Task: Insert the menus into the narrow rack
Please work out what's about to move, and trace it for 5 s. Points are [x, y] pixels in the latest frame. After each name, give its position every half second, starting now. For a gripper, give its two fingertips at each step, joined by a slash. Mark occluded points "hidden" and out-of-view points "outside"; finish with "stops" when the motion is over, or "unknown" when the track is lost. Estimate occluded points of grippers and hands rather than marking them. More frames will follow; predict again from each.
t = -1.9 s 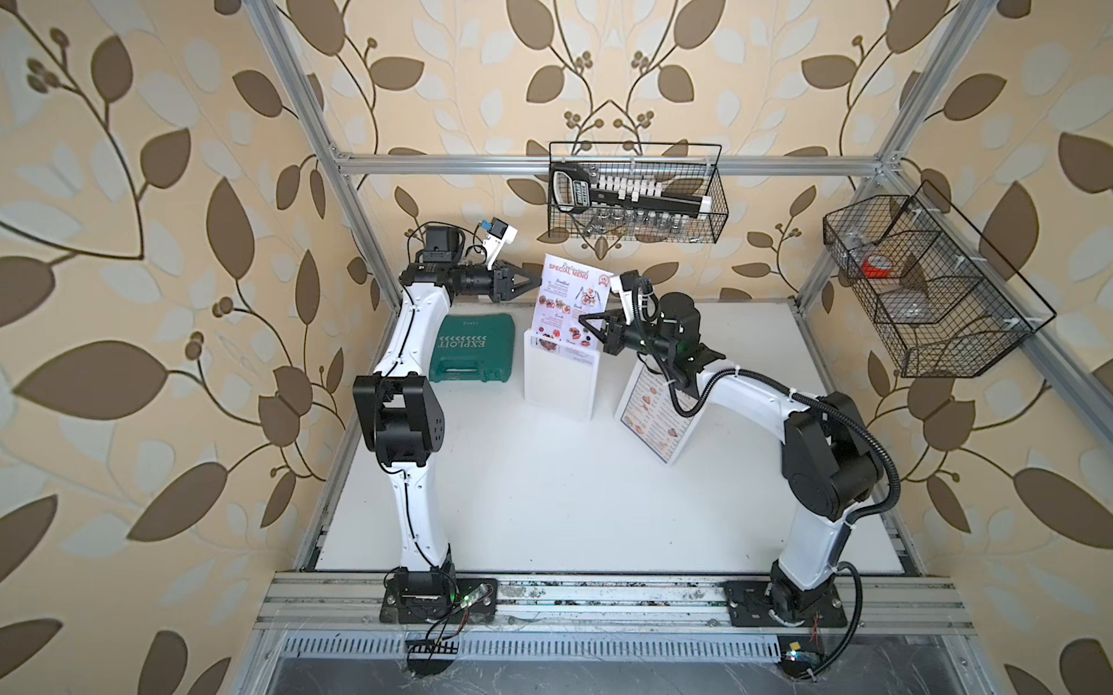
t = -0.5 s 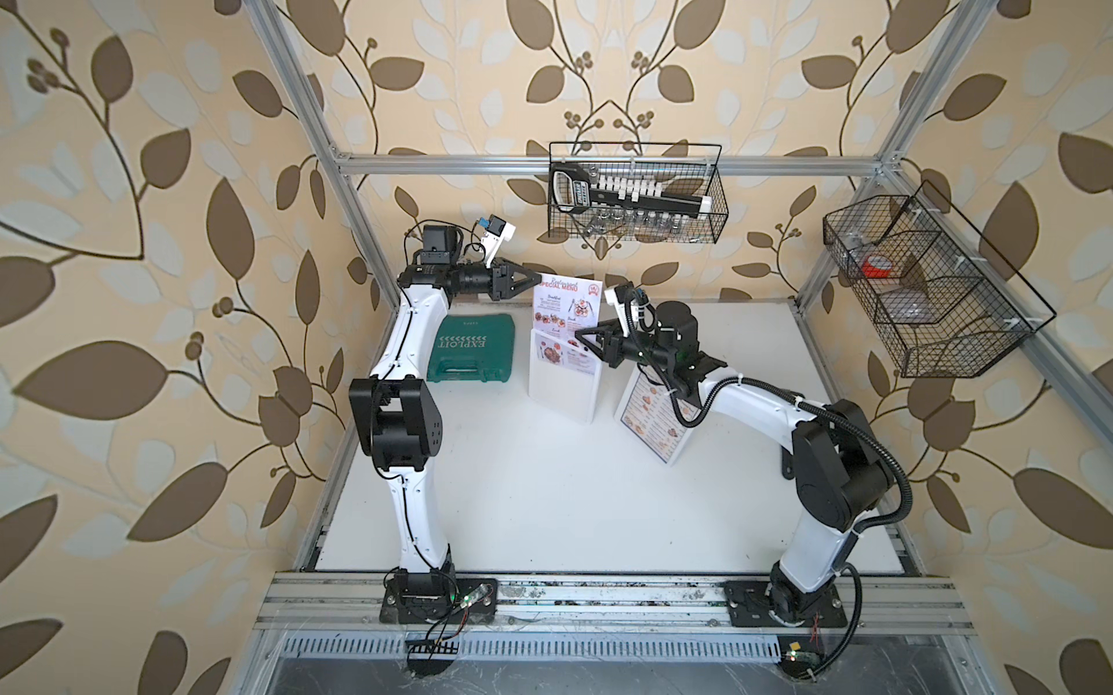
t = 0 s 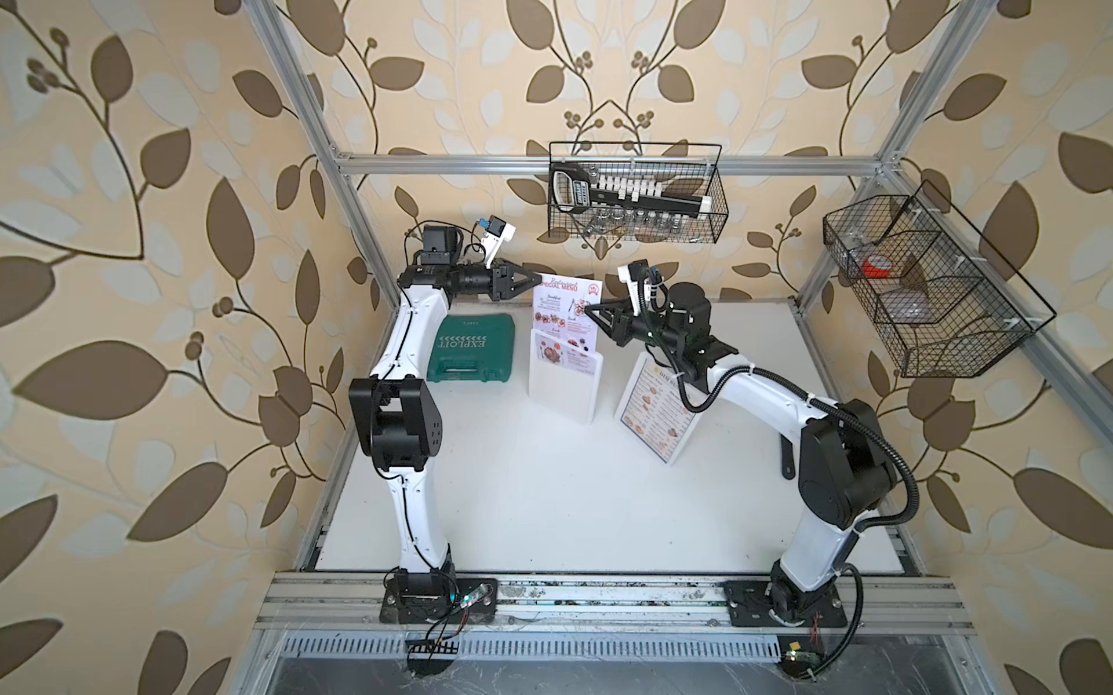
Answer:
pink special menu sheet: [567, 323] [565, 325] [567, 331] [567, 334] [565, 348] [565, 348] [565, 353] [565, 356] [565, 356] [565, 367] [565, 375]
robot's left gripper: [537, 275]/[540, 278] [537, 276]/[541, 279] [537, 275]/[540, 278] [536, 273]/[540, 277] [537, 273]/[540, 277] [537, 273]/[541, 276] [537, 273]/[541, 276] [537, 272]/[541, 276] [556, 283]/[562, 285] [573, 307]/[582, 309] [571, 326]/[580, 327]
robot's right gripper: [586, 308]/[592, 304] [589, 304]/[590, 304] [594, 315]/[595, 315] [591, 321]/[592, 320] [589, 334]/[594, 331] [591, 326]/[593, 324] [592, 329]/[593, 329] [592, 335]/[600, 330] [606, 320]/[615, 317] [636, 333]/[646, 330] [643, 341]/[654, 338]

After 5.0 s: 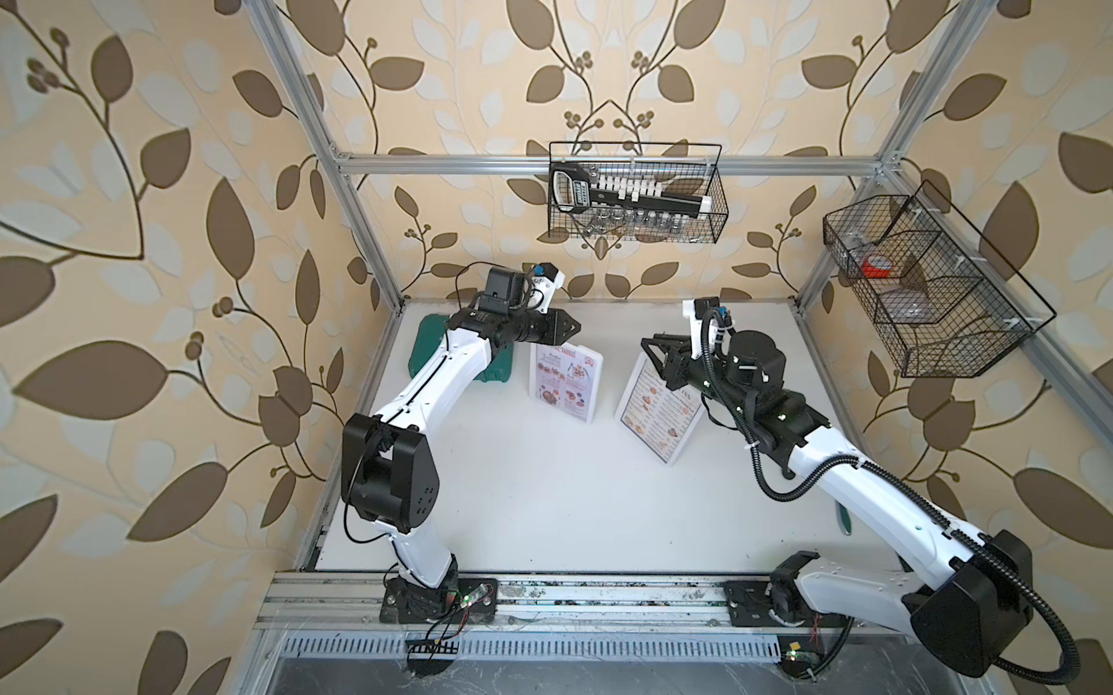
robot's left gripper: [571, 326]/[580, 327] [572, 331]/[582, 333] [569, 331]/[598, 336] [553, 308]/[596, 315] [499, 327]/[547, 332] [437, 373]/[483, 368] [437, 397]/[480, 391] [448, 409]/[489, 406] stops
robot's right gripper: [643, 341]/[654, 338] [647, 349]/[661, 345] [678, 348]/[709, 341] [737, 330]/[768, 335] [785, 324]/[818, 341] [796, 350]/[836, 367] [781, 371]/[822, 385] [752, 388]/[793, 398] [732, 398]/[773, 401] [720, 390]/[760, 390] [719, 393]/[760, 392]

